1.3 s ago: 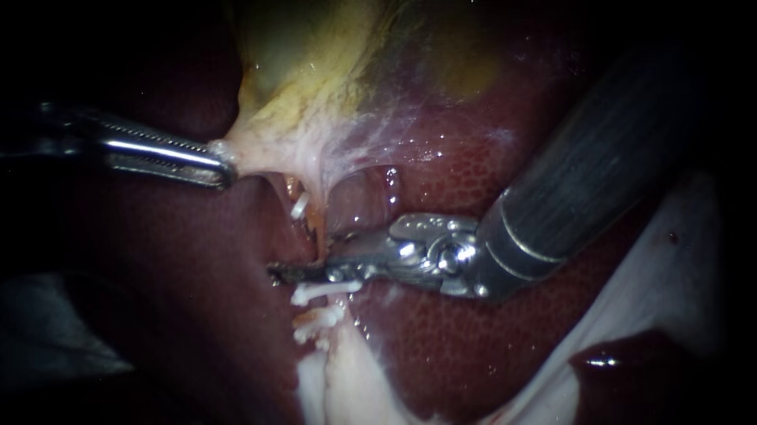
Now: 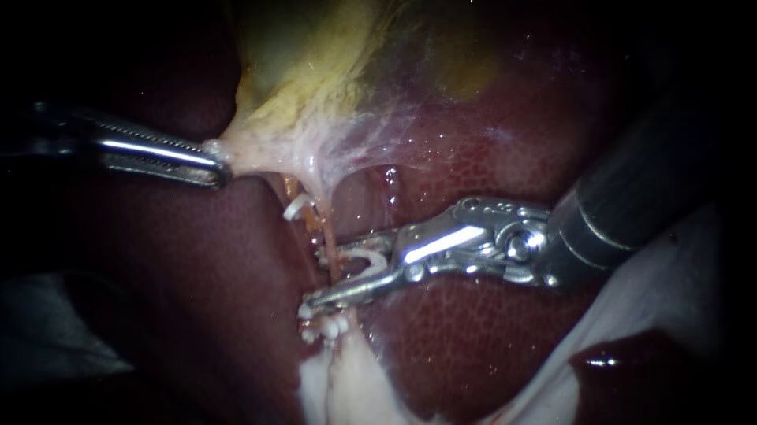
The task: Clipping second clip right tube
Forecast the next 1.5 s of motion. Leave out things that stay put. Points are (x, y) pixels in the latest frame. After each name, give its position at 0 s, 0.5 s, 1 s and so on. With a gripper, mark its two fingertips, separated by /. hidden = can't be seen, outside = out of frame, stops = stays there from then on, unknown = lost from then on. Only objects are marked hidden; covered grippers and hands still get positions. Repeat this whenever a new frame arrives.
white surgical clip: (349, 272) (326, 294) (307, 309) (311, 315)
right gripper: (302, 313)/(318, 249) (286, 328)/(290, 279) (264, 342)/(269, 292) (270, 351)/(269, 300)

